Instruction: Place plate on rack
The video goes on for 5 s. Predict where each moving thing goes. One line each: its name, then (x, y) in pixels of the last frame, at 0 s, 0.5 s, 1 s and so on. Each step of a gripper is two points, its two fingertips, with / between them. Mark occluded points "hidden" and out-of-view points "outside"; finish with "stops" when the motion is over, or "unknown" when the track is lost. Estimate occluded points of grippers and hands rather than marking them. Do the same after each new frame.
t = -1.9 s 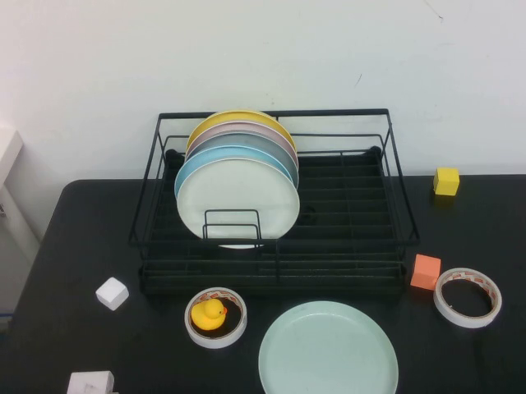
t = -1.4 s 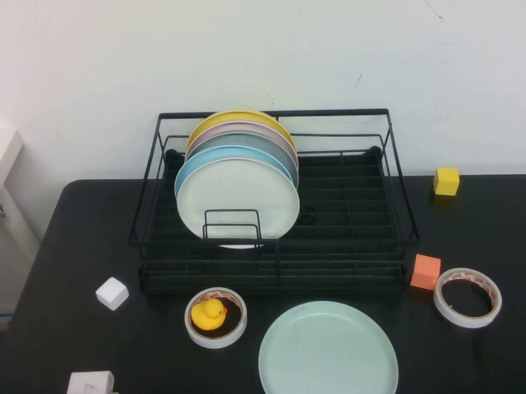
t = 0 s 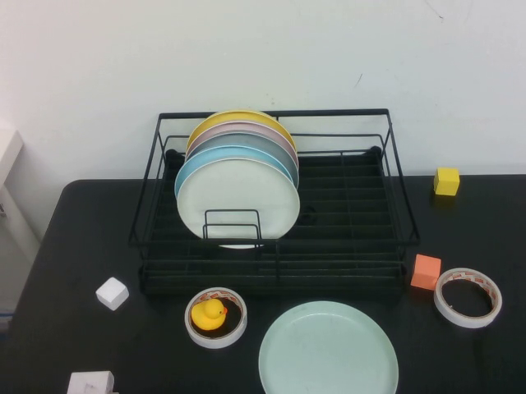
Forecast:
mint green plate: (328, 364) (328, 364) (328, 364) (328, 364) (328, 364) (328, 364) (328, 364) (328, 364) (318, 354) (300, 338) (283, 322)
robot's left gripper: outside outside outside outside outside outside outside outside outside (30, 378)/(30, 378) (110, 351)/(136, 341)
robot's right gripper: outside outside outside outside outside (521, 336)/(521, 336) (424, 357)/(424, 357) (378, 364)/(404, 351) (358, 371)/(377, 366) (361, 359)/(362, 359) (351, 269)/(351, 269)

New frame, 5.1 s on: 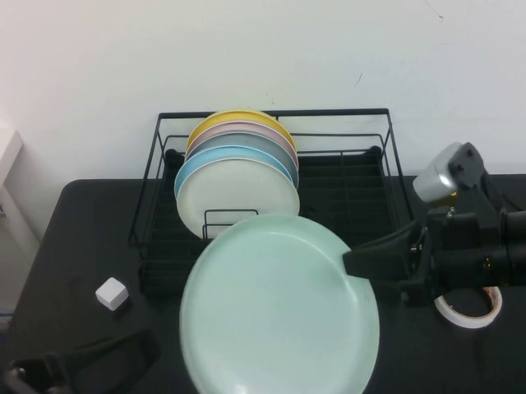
mint green plate: (279, 318) (227, 338) (207, 314) (195, 273) (211, 154) (211, 153) (215, 178) (222, 201) (227, 217) (229, 223) (231, 229)
robot's left gripper: (112, 350)/(143, 340) (143, 367)/(165, 364) (142, 344)/(149, 348) (111, 270)/(119, 276) (119, 121)/(127, 129) (168, 139)/(172, 147) (184, 159)/(187, 166) (196, 164)/(199, 170) (183, 143)/(204, 170) (188, 111)/(190, 111) (218, 229)/(218, 229)
robot's right gripper: (345, 262)/(345, 262) (303, 276)/(304, 275) (291, 267)/(295, 259) (329, 149)/(344, 123) (485, 183)/(485, 181) outside outside outside outside outside outside

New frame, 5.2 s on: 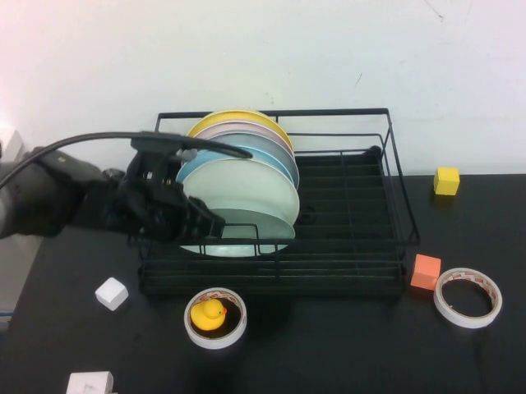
mint green plate: (232, 231) (232, 224) (232, 217) stops
robot's left gripper: (222, 227)/(222, 227) (233, 191)/(233, 191) (115, 76)/(115, 76) (10, 237)/(10, 237) (5, 330)/(5, 330) (5, 339)/(5, 339) outside outside outside stops

